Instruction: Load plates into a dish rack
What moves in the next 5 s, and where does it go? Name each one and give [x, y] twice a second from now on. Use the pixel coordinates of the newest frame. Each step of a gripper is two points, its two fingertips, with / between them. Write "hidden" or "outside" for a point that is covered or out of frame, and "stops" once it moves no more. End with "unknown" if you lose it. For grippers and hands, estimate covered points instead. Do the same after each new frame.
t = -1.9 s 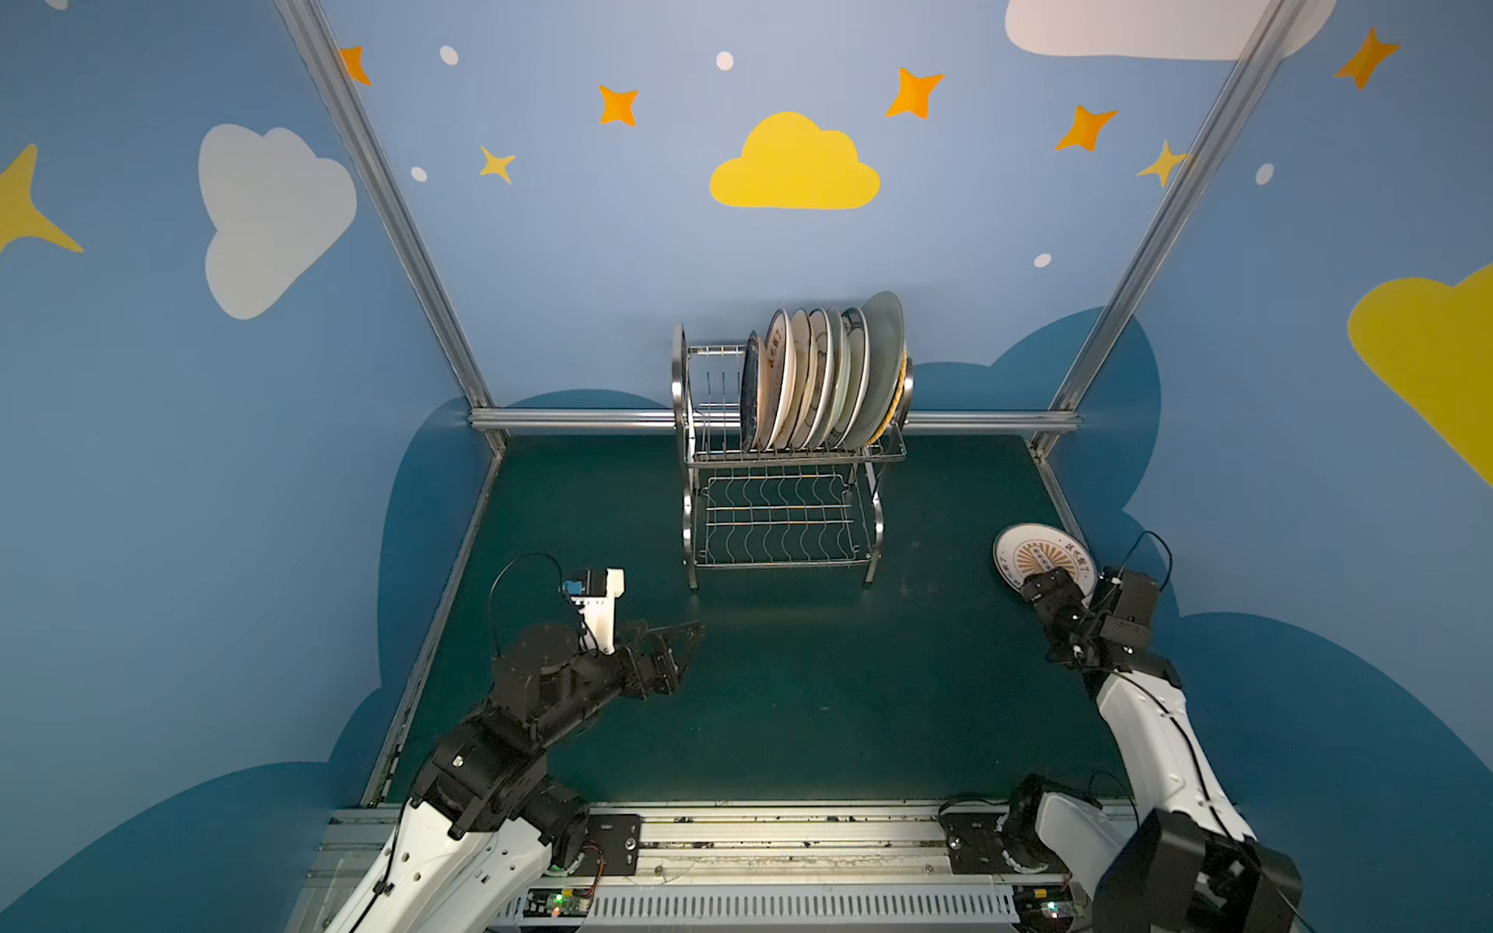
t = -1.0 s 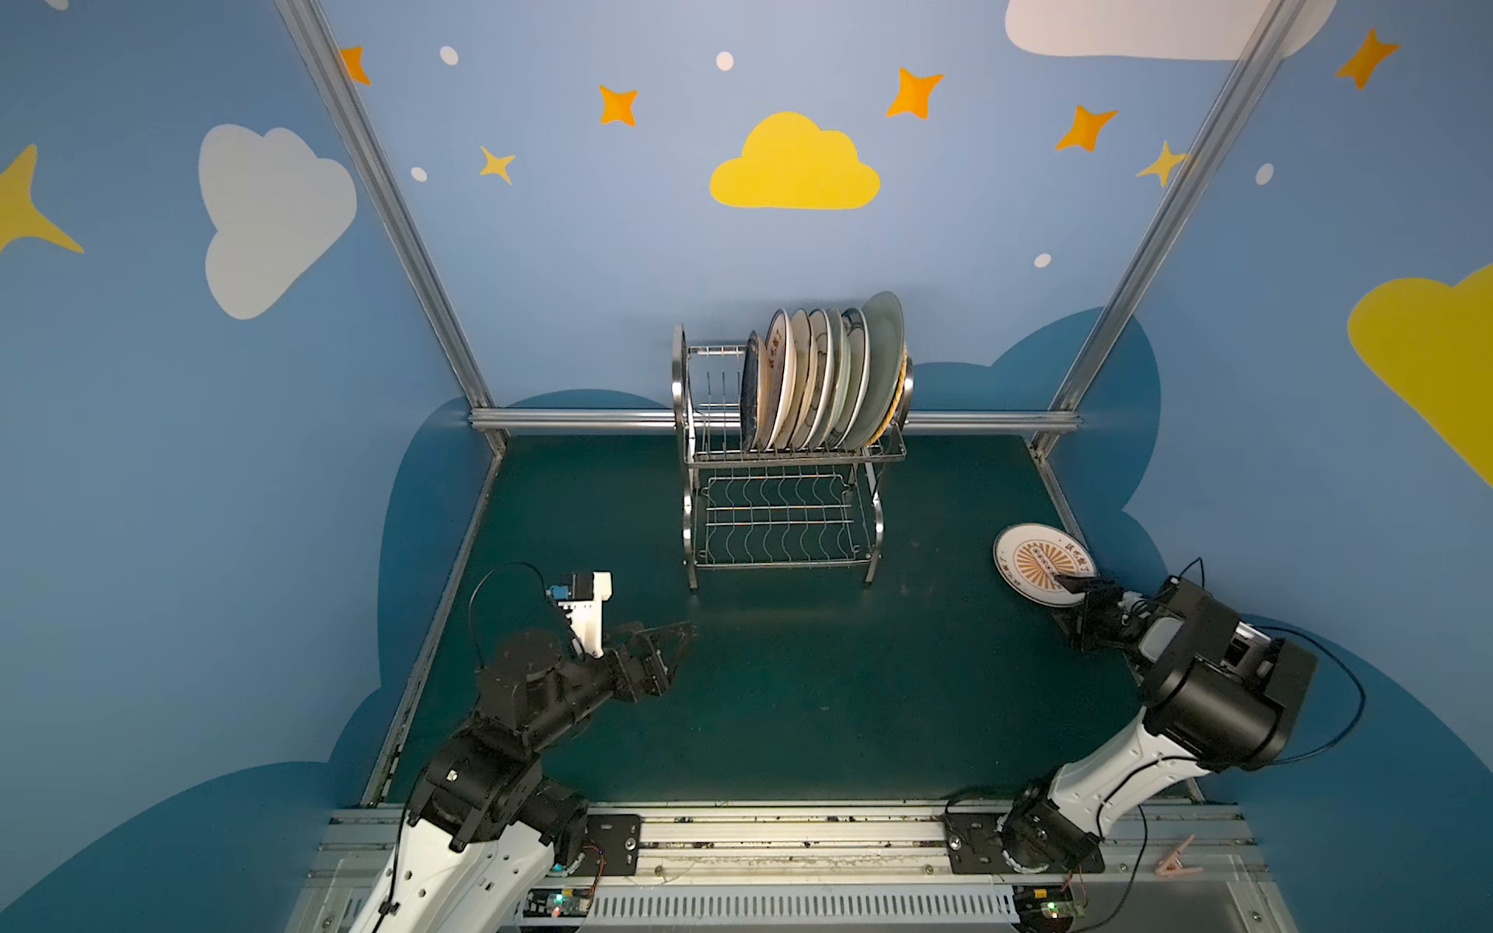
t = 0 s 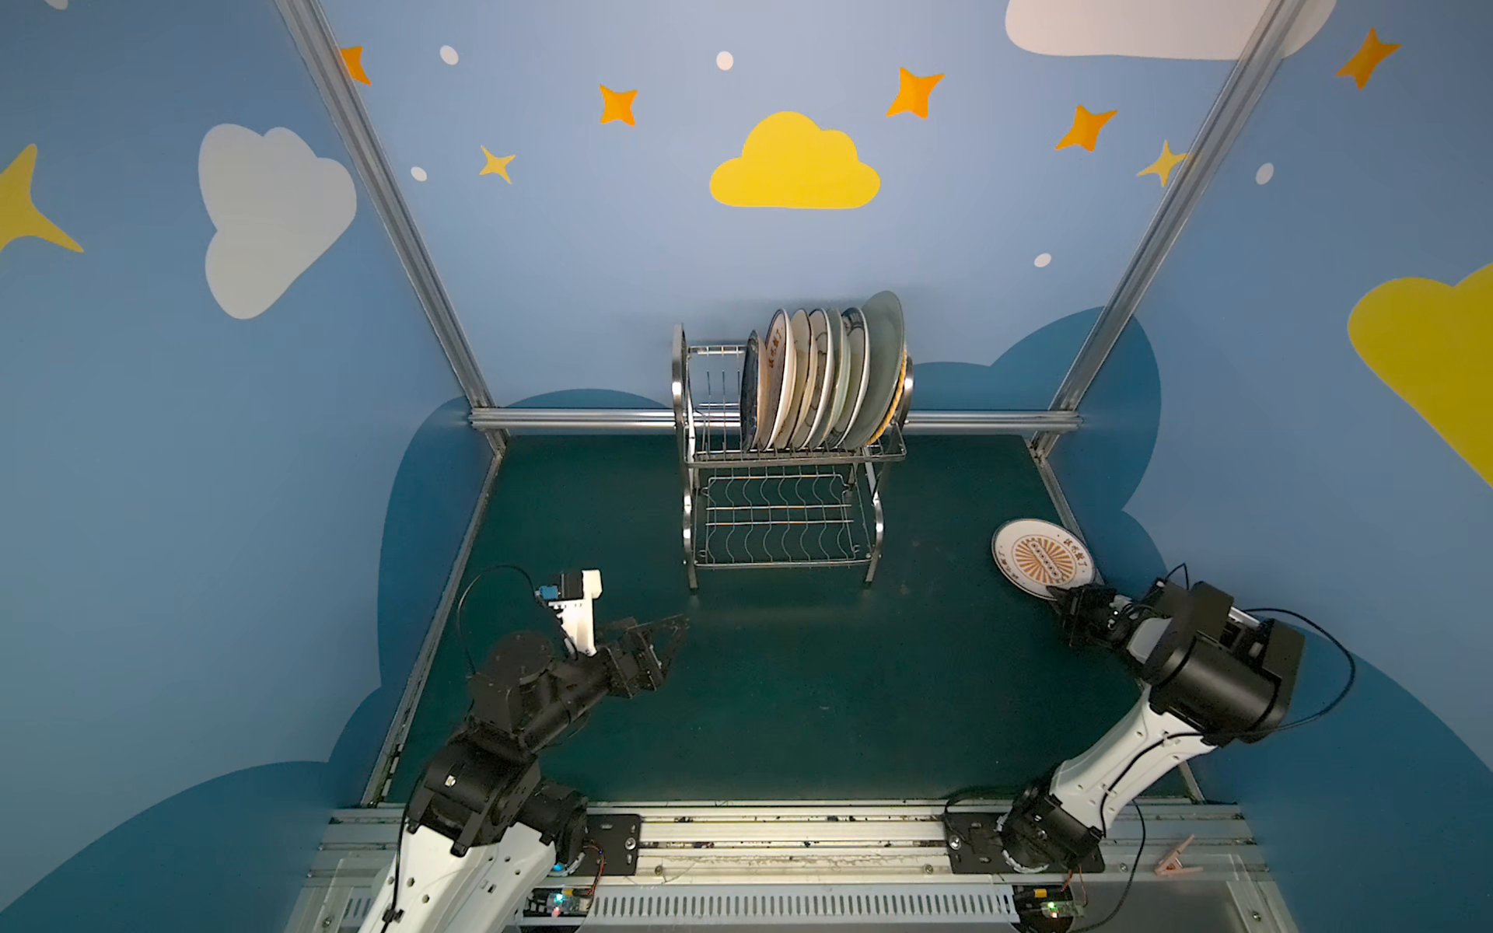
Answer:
white plate with orange sunburst: [1043, 560] [1043, 557] [1036, 549] [1029, 541] [952, 560] [905, 571] [899, 575] [893, 578] [886, 582] [872, 590] [858, 597]
robot's left gripper: [639, 617]/[686, 623] [637, 616]/[684, 622] [632, 614]/[680, 618] [635, 614]/[682, 617] [686, 612]/[731, 619] [814, 611]/[853, 672] [863, 609]/[874, 659] [867, 599]/[873, 632] [865, 598]/[869, 617] [867, 616]/[867, 621] [859, 616]/[859, 618]
robot's right gripper: [1050, 589]/[1048, 596] [1048, 592]/[1048, 592] [1051, 588]/[1051, 588] [1040, 585]/[1040, 585] [976, 602]/[976, 602] [939, 610]/[939, 610] [926, 614]/[926, 614] [924, 612]/[924, 612] [924, 618]/[924, 618] [921, 611]/[921, 611] [912, 566]/[921, 592]

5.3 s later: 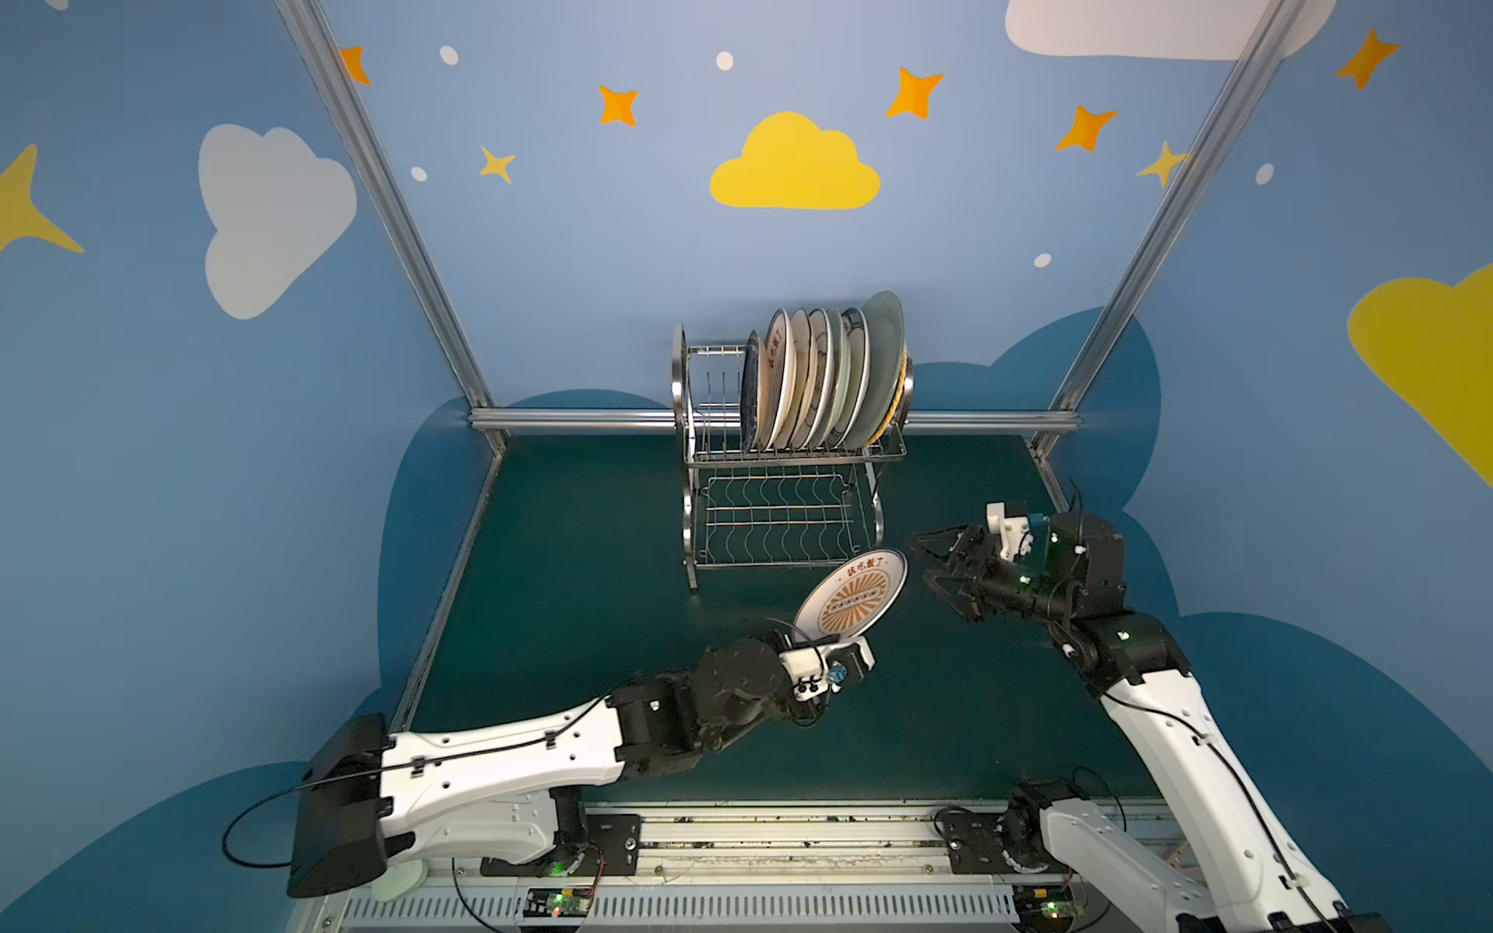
white plate with orange sunburst: [849, 602] [802, 535] [754, 469] [725, 413] [723, 372] [723, 366] [727, 368] [730, 367] [734, 362] [738, 371] [742, 383]
robot's left gripper: [841, 636]/[842, 637] [761, 622]/[762, 623] [734, 546]/[735, 546] [726, 423]/[728, 423] [734, 377]/[735, 378] [729, 373]/[730, 373] [737, 376]/[738, 376] [738, 375]/[739, 376] [741, 369]/[742, 369] [743, 381]/[744, 381] [746, 393]/[748, 394]
robot's right gripper: [911, 539]/[925, 573] [919, 526]/[936, 542] [878, 566]/[898, 547] [853, 629]/[877, 584] [852, 646]/[883, 593] [842, 644]/[875, 591] stops

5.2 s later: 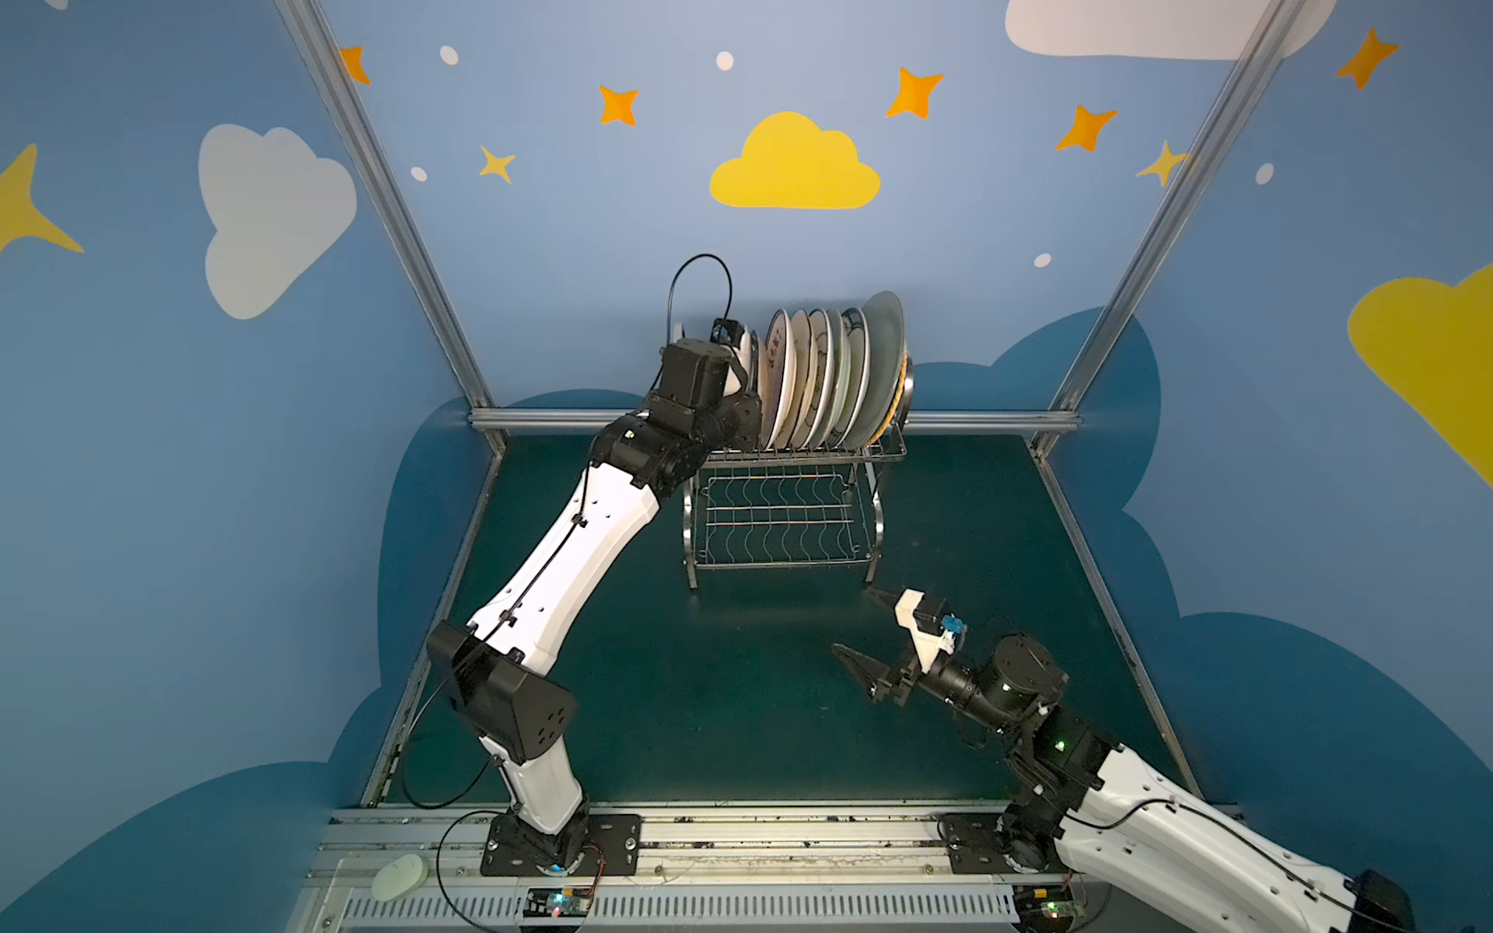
robot's left gripper: [742, 398]/[749, 400] [737, 403]/[754, 407] [735, 401]/[757, 406] [727, 389]/[751, 393] [675, 424]/[709, 428] [598, 554]/[658, 546] [545, 602]/[604, 572] [516, 600]/[572, 568] [519, 584]/[575, 561] [516, 587]/[572, 563] [529, 582]/[585, 563]
robot's right gripper: [835, 643]/[868, 593] [834, 643]/[867, 593] [834, 643]/[867, 593] [834, 642]/[867, 593] [835, 642]/[868, 593] [858, 605]/[903, 568] [949, 549]/[1009, 547] [997, 570]/[1056, 587] [987, 581]/[1042, 597] [967, 580]/[1019, 592] [954, 560]/[1006, 569]

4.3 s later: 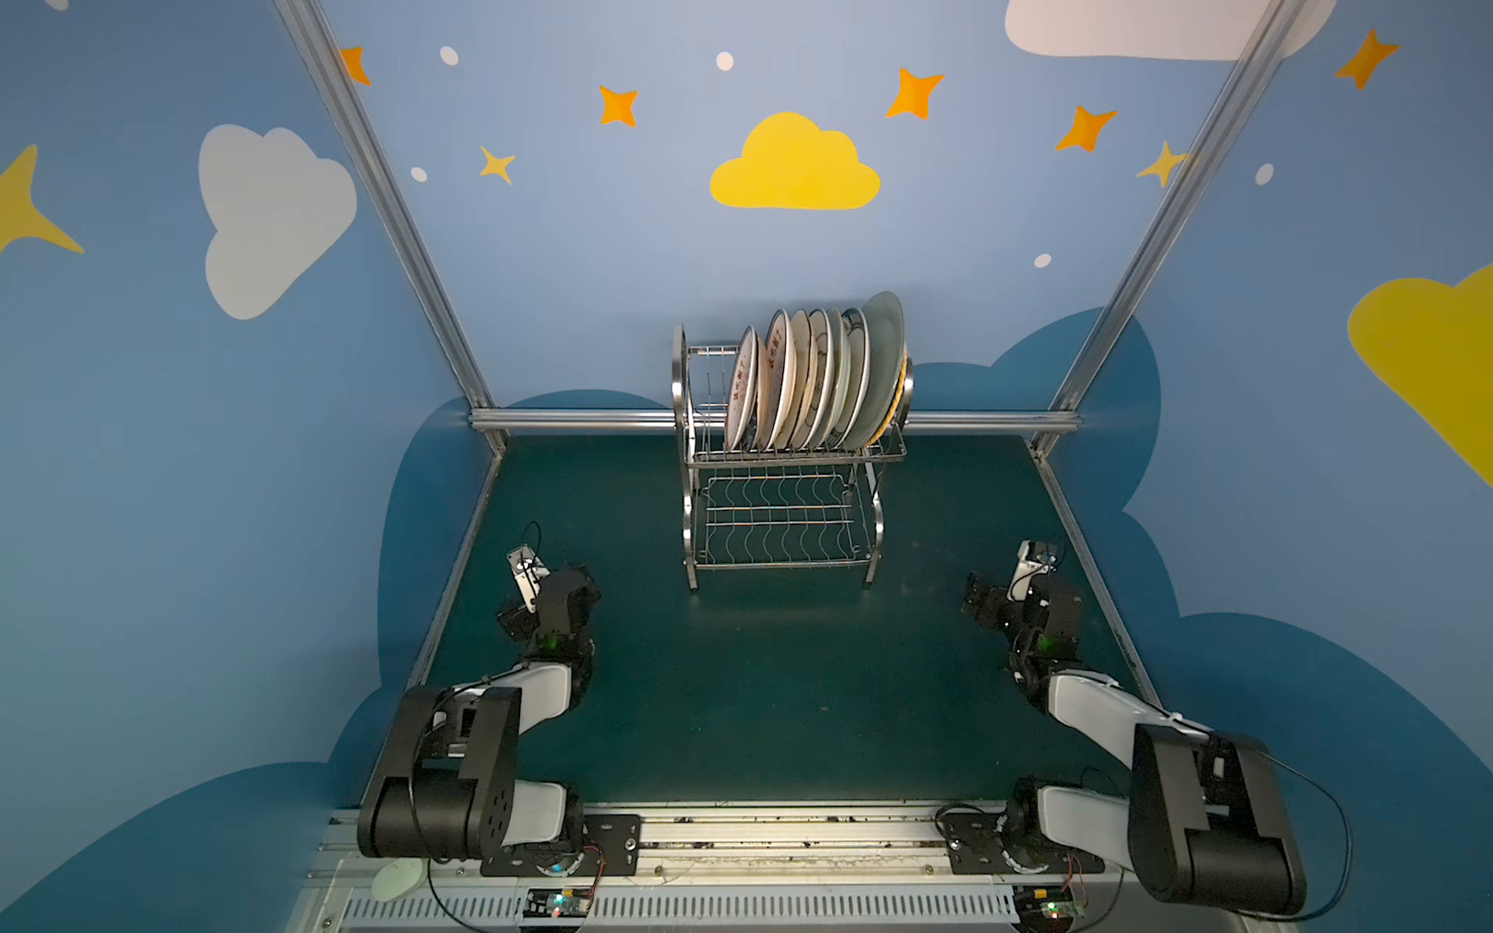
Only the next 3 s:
robot's left gripper: [510, 592]/[565, 566] [526, 583]/[582, 563] [534, 580]/[590, 563] [542, 578]/[597, 563] stops

